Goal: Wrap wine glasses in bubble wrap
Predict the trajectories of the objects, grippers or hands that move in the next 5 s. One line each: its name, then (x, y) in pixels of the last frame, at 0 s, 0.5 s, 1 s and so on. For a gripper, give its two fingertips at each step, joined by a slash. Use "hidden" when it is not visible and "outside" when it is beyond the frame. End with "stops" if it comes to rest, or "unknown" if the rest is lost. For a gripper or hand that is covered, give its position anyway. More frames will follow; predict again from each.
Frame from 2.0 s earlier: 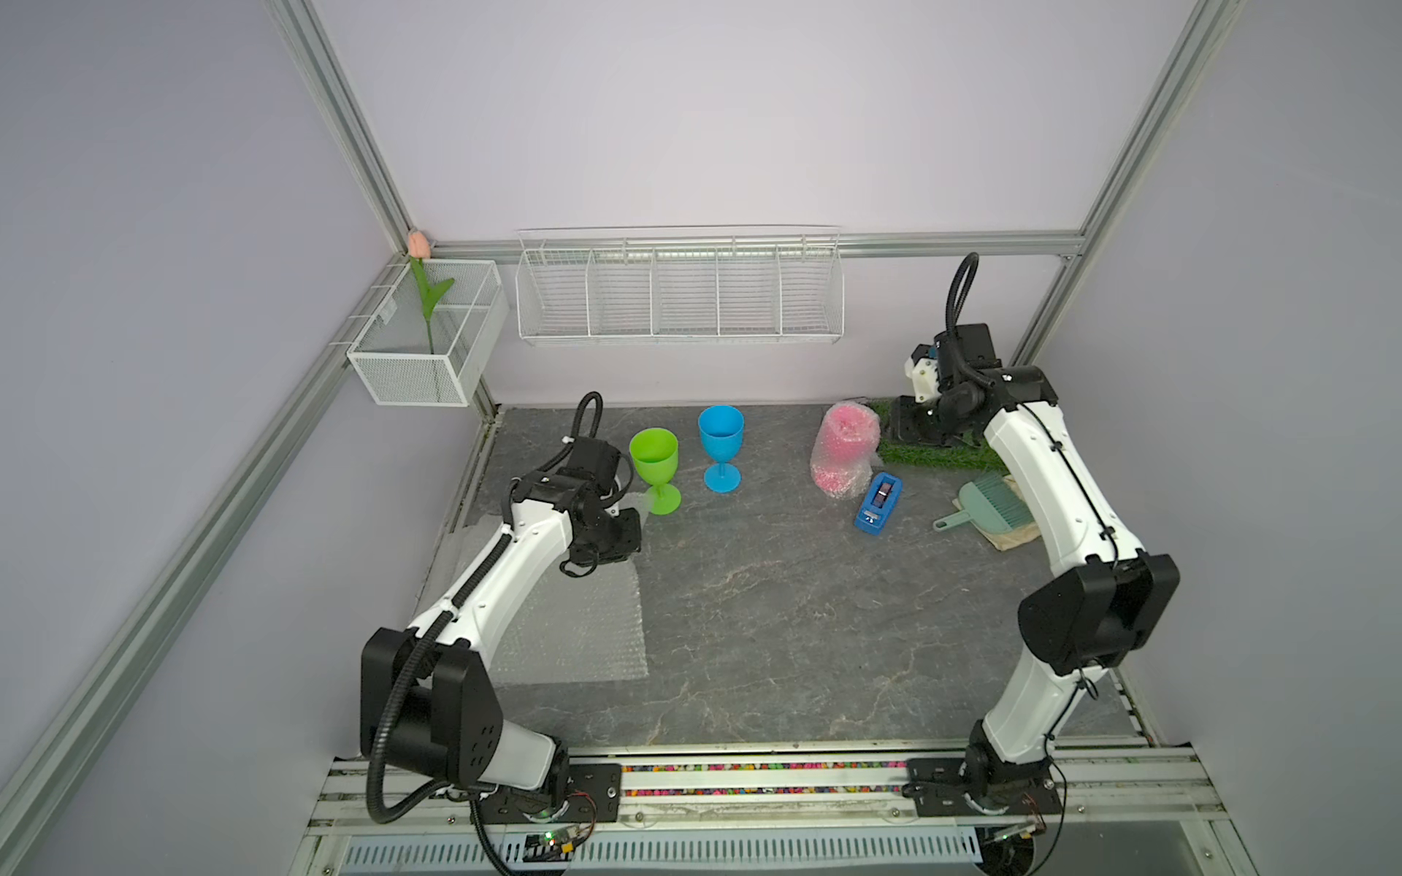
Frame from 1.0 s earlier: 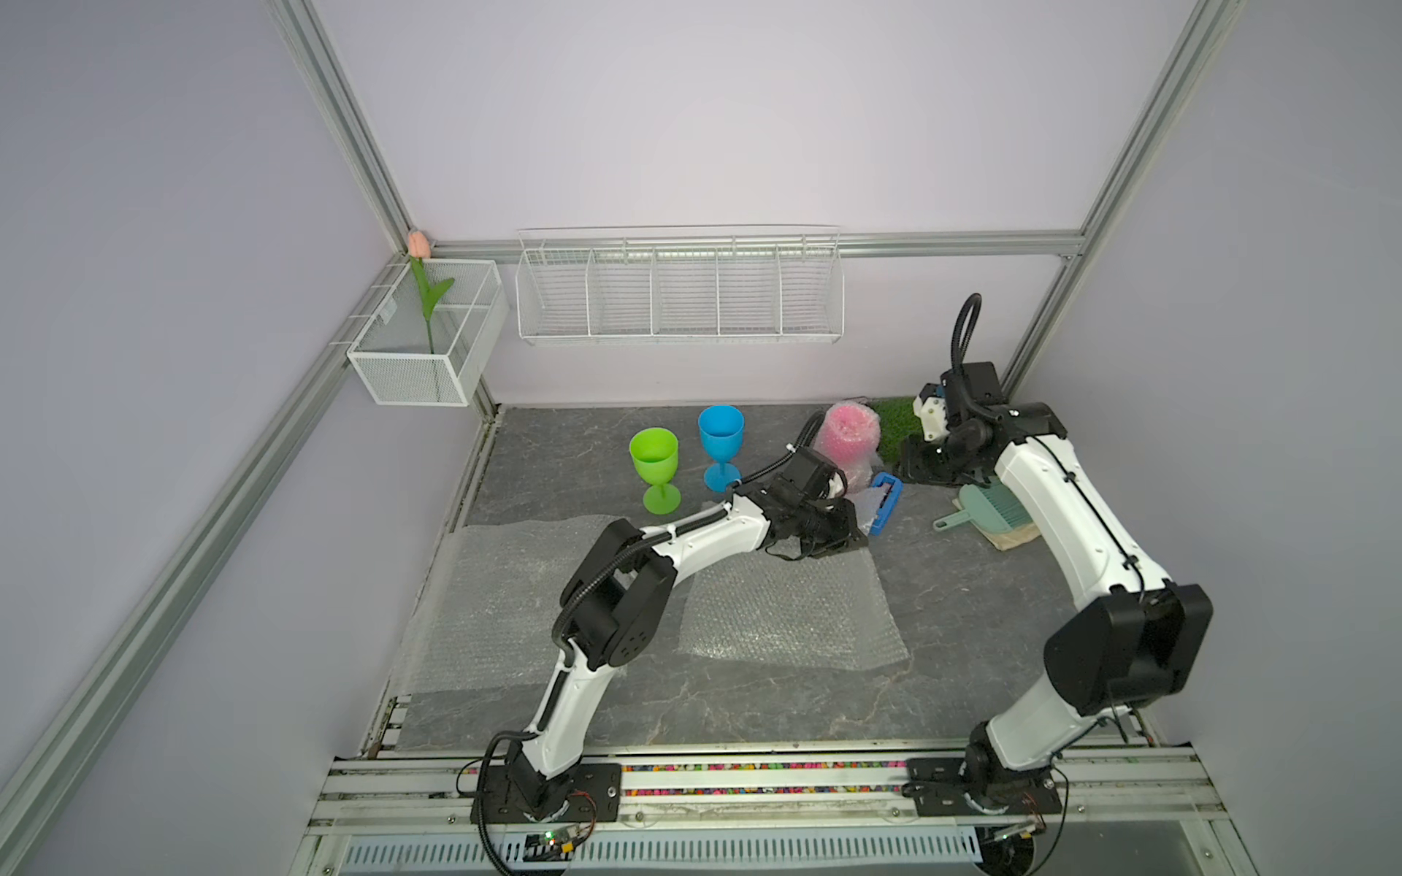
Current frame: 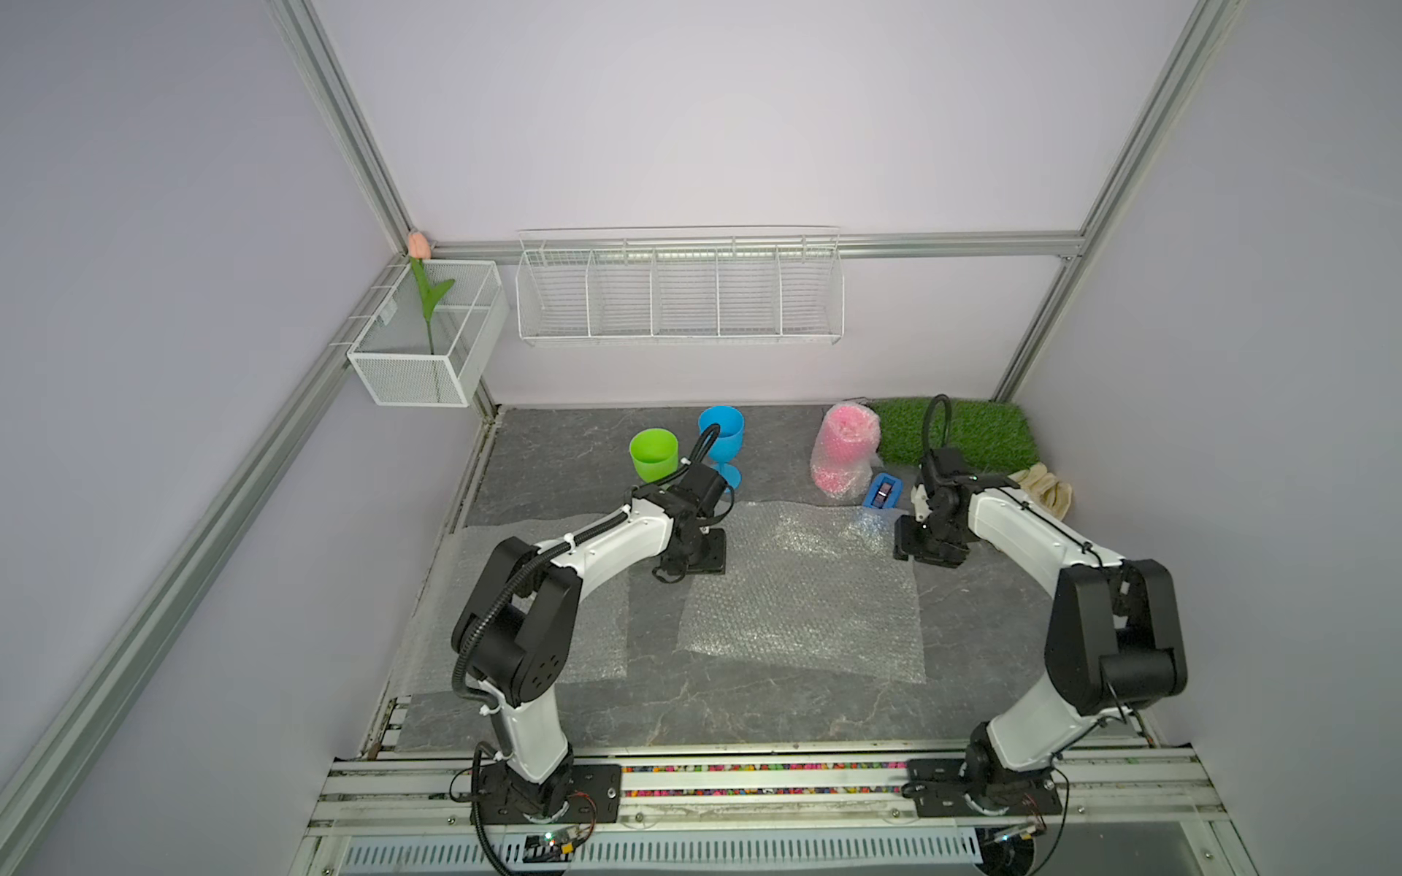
clear bubble wrap sheet: (806, 591) (806, 591) (794, 602) (780, 615) stops
robot's left gripper: (694, 567)/(722, 566) (696, 574)/(703, 574) (679, 603)/(681, 603) (665, 626)/(666, 626) stops
robot's right gripper: (896, 555)/(927, 559) (899, 569)/(913, 572) (880, 570)/(884, 570) (862, 570)/(890, 571) (825, 500)/(864, 498) (754, 480)/(787, 460) (722, 455)/(752, 433) (707, 443)/(736, 421) (699, 443)/(727, 422) (699, 440)/(726, 420) (709, 437)/(736, 417)

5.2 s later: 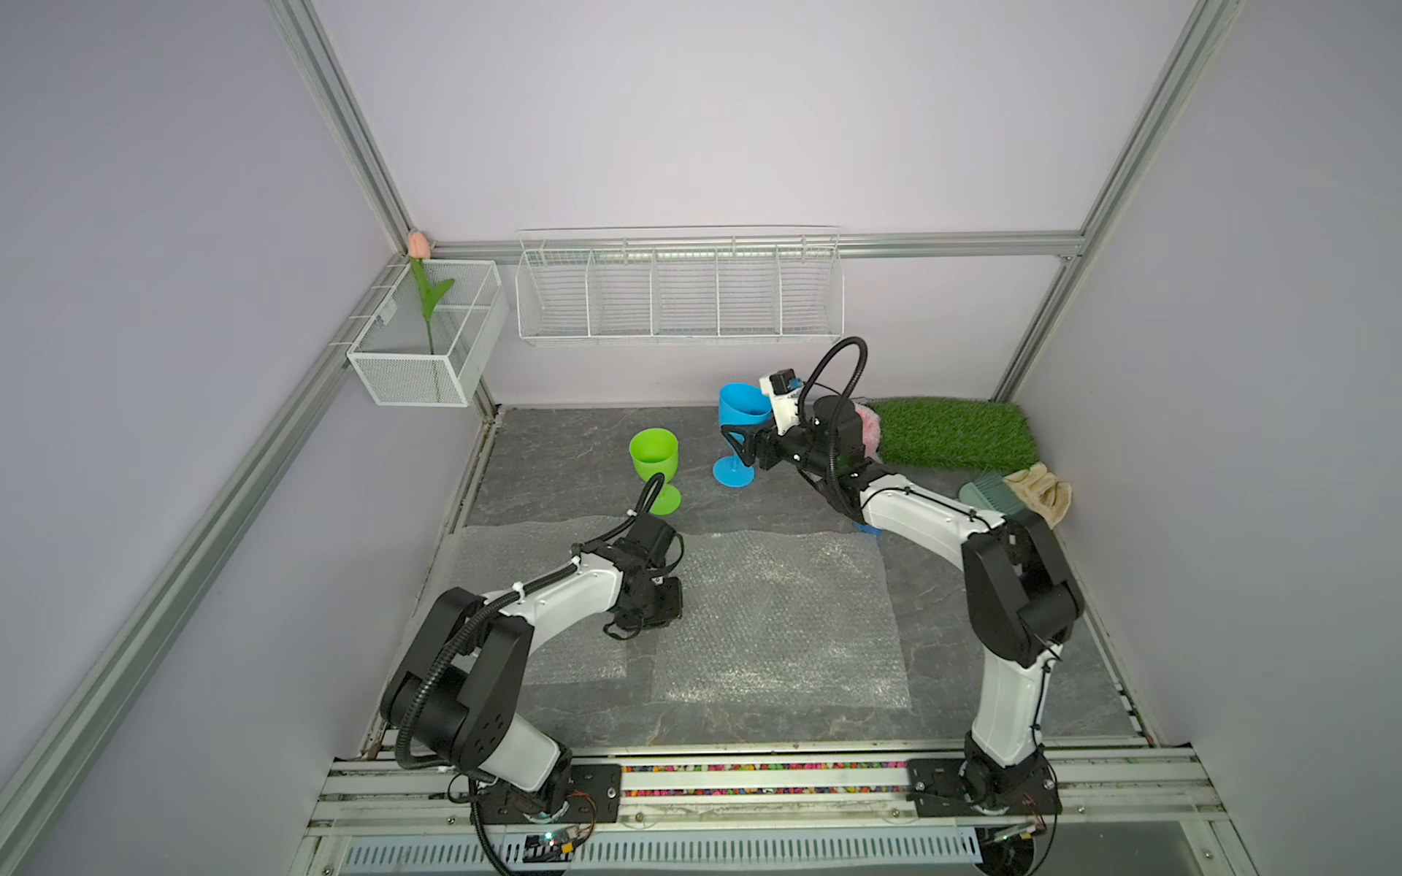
clear bubble wrap sheet: (778, 618) (780, 620) (782, 620) (784, 620) (784, 620) (784, 620) (793, 619) (801, 618) stops
blue plastic wine glass: (740, 431) (746, 522) (721, 626) (714, 625) (713, 624) (714, 624) (728, 624) (743, 624) (751, 624) stops
robot's left gripper: (668, 619)/(669, 619) (671, 617)/(673, 617) (671, 618)/(672, 618) (673, 617)/(674, 617) (676, 616)/(678, 616) (680, 609)/(682, 609) (707, 601)/(709, 601) (751, 594)/(752, 594) (772, 596)/(773, 596) (770, 593)/(780, 593) (746, 560)/(768, 561)
robot's right gripper: (722, 428)/(750, 412) (734, 514)/(759, 522) (701, 602)/(730, 615) (687, 599)/(725, 617) (697, 594)/(735, 609) (716, 585)/(754, 598) (754, 606)/(772, 610) (766, 612)/(780, 616) (769, 574)/(782, 581) stops

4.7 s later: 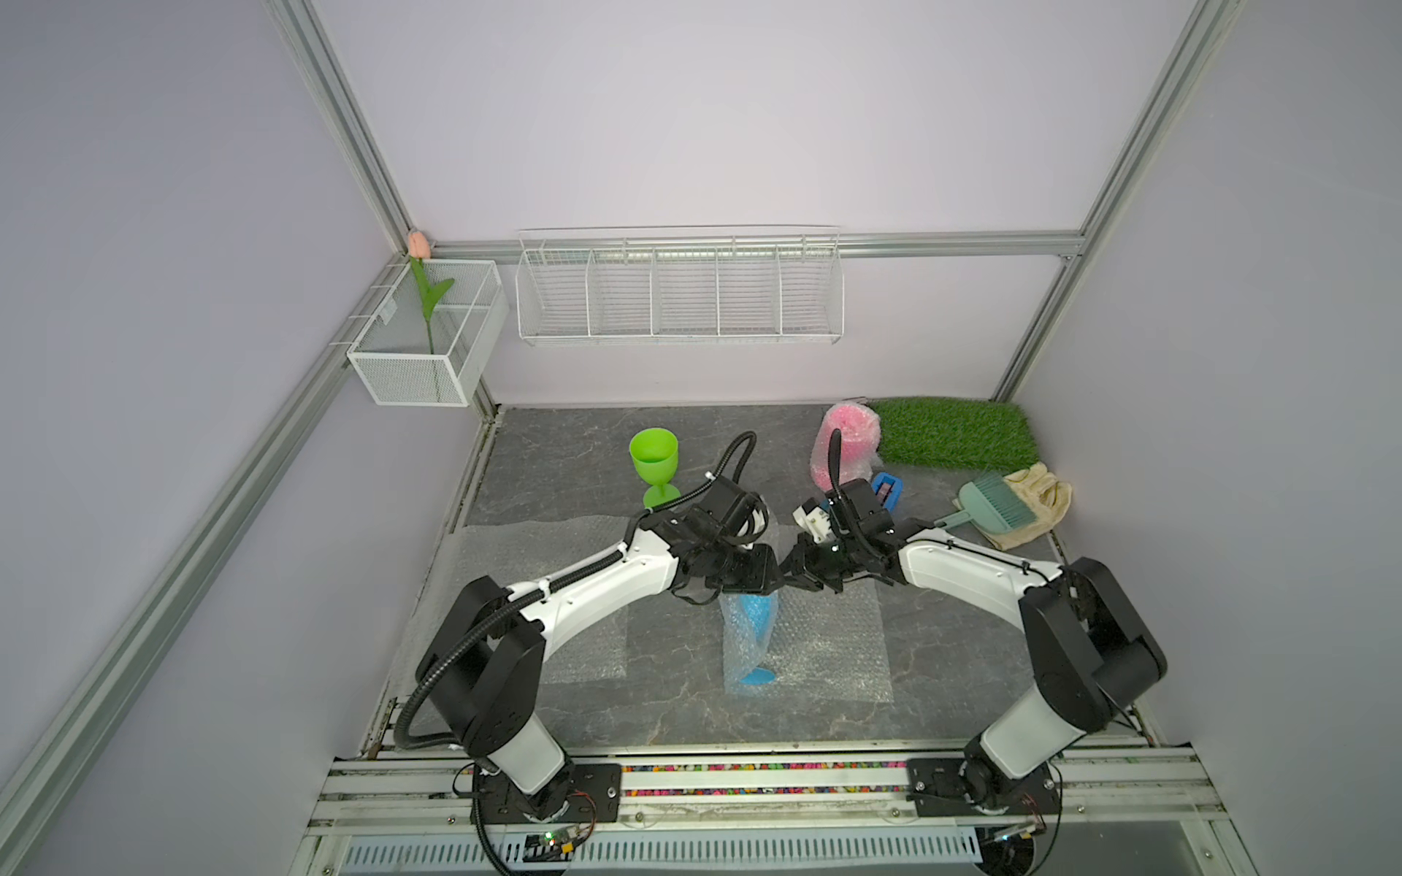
blue plastic wine glass: (754, 624) (760, 620) (767, 620) (769, 620) (769, 620) (769, 620) (772, 621) (780, 624) (784, 626) (780, 628) (767, 631)
robot's left gripper: (763, 582)/(782, 583) (738, 562)/(754, 563) (741, 587)/(771, 590) (742, 592)/(773, 594) (742, 592)/(774, 595) (743, 593)/(774, 595) (734, 586)/(774, 587) (744, 590)/(798, 590) (755, 594)/(808, 593) (766, 593)/(806, 592) (755, 597)/(791, 594)
robot's right gripper: (772, 577)/(773, 578) (782, 578)/(784, 579) (787, 580)/(789, 582) (812, 575)/(828, 584) (790, 587)/(804, 596) (795, 586)/(816, 595) (803, 600)/(805, 601) (811, 604)/(813, 604) (816, 608)/(818, 609) (823, 608)/(830, 610) (814, 615)/(829, 620)

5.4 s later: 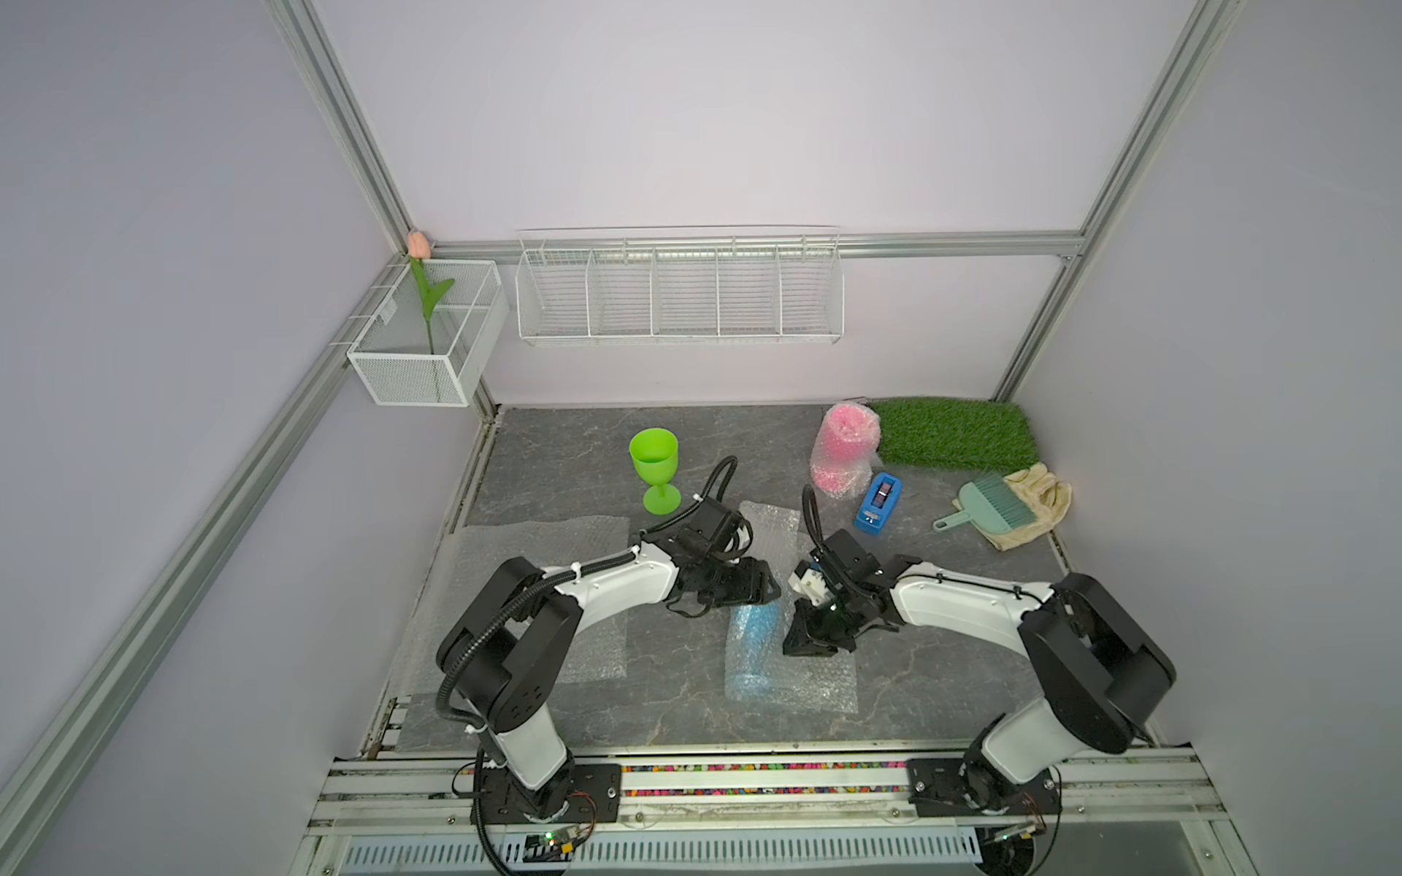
robot's left gripper: (745, 597)/(778, 594) (734, 598)/(768, 596) (735, 589)/(771, 596) (736, 588)/(772, 598) (737, 588)/(773, 597) (737, 588)/(773, 597) (737, 589)/(773, 595) (740, 591)/(776, 592) (742, 592)/(778, 590) (742, 594)/(783, 588) (718, 573)/(772, 563)
robot's right gripper: (783, 652)/(788, 653) (770, 678)/(777, 679) (806, 658)/(823, 664) (787, 656)/(809, 669) (782, 656)/(796, 669) (782, 632)/(794, 641) (793, 646)/(794, 647) (762, 640)/(771, 642) (745, 646)/(770, 645) (765, 648)/(769, 647) (792, 658)/(794, 657)

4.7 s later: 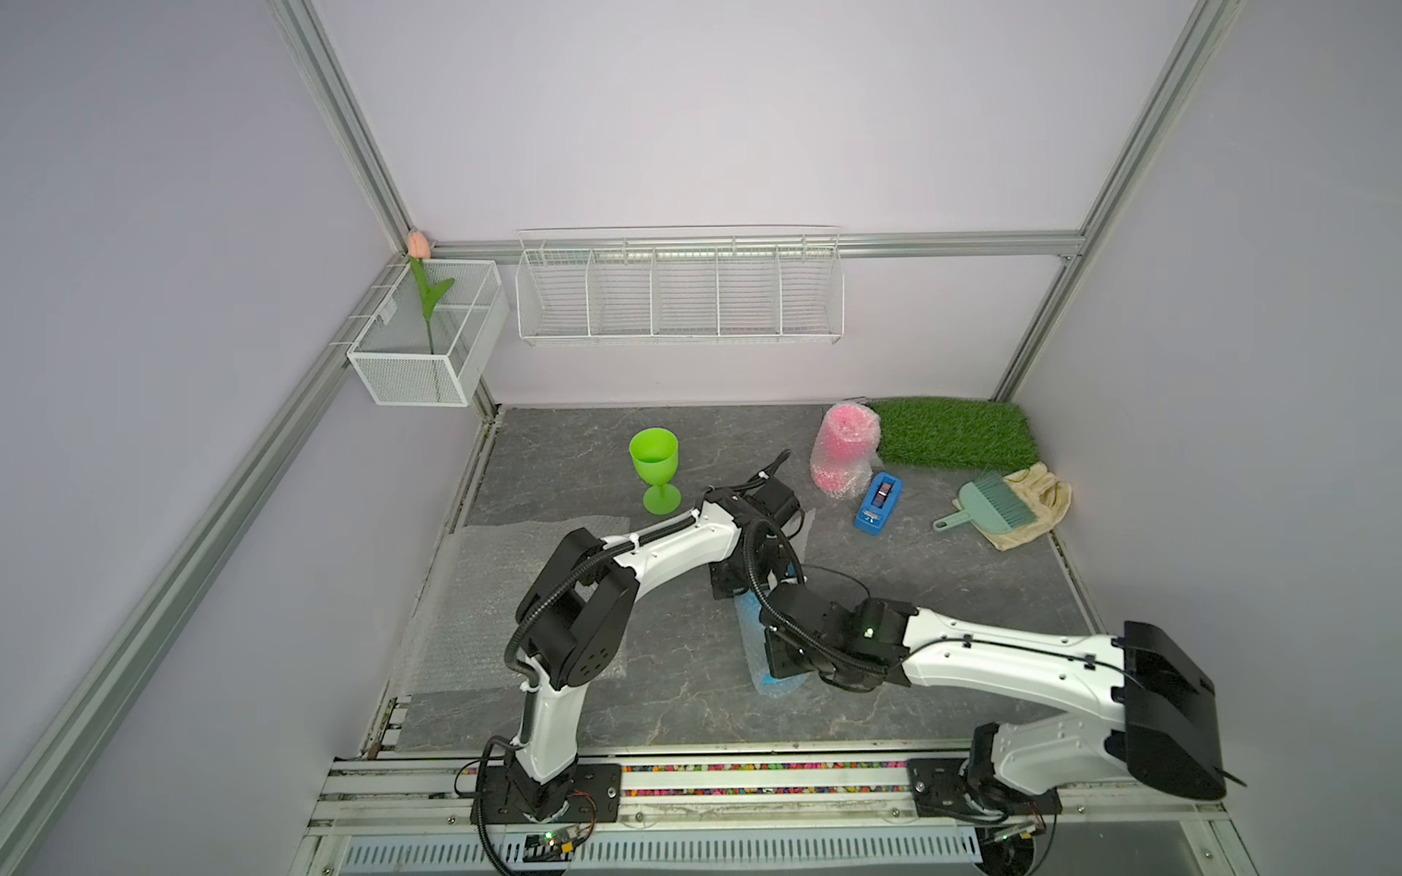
clear bubble wrap sheet: (771, 611) (765, 620) (754, 624) (737, 624) (731, 635) stops
robot's left gripper: (734, 593)/(783, 585) (701, 575)/(754, 563) (663, 608)/(710, 594) (640, 566)/(665, 563) (679, 558)/(697, 575) (702, 607)/(709, 654) (709, 624)/(710, 665) (707, 629)/(707, 653) (706, 639)/(706, 641) stops
robot's right gripper: (773, 644)/(775, 644) (804, 662)/(806, 660) (816, 653)/(817, 652) (812, 648)/(813, 646) (801, 658)/(801, 656) (806, 642)/(806, 640) (804, 633)/(804, 631) (803, 635)/(802, 633) (803, 642)/(802, 619) (814, 581)/(826, 555) (890, 512)/(905, 521)

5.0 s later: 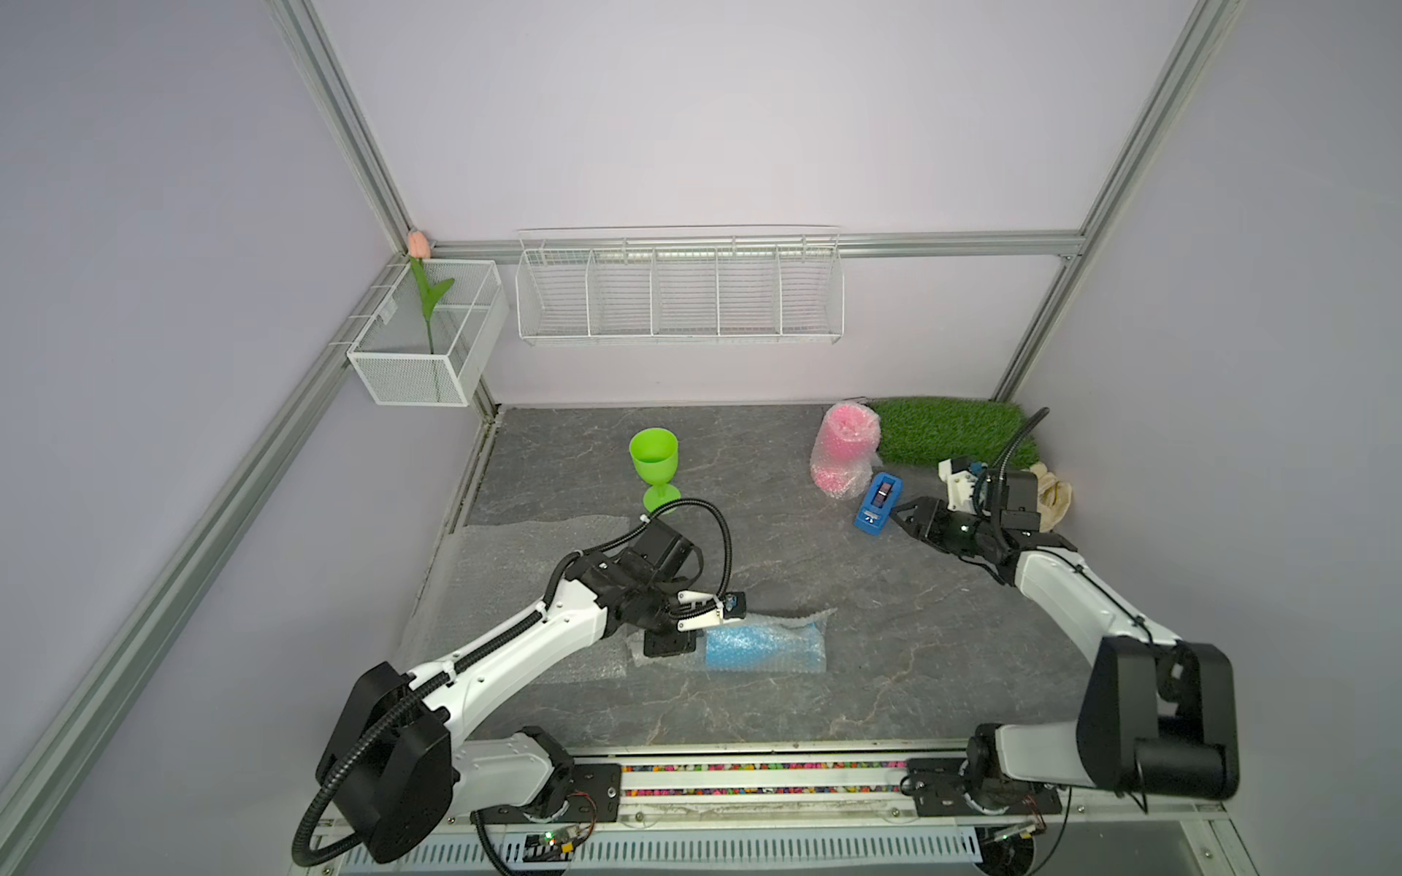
robot's right gripper: (890, 512)/(905, 521) (887, 499)/(892, 509) (874, 501)/(877, 511) (870, 500)/(871, 504) (871, 498)/(871, 500) (863, 507)/(864, 509) (844, 549)/(844, 551) (827, 608)/(830, 614) (827, 601)/(840, 621) (872, 545)/(885, 564) (864, 519)/(872, 533)

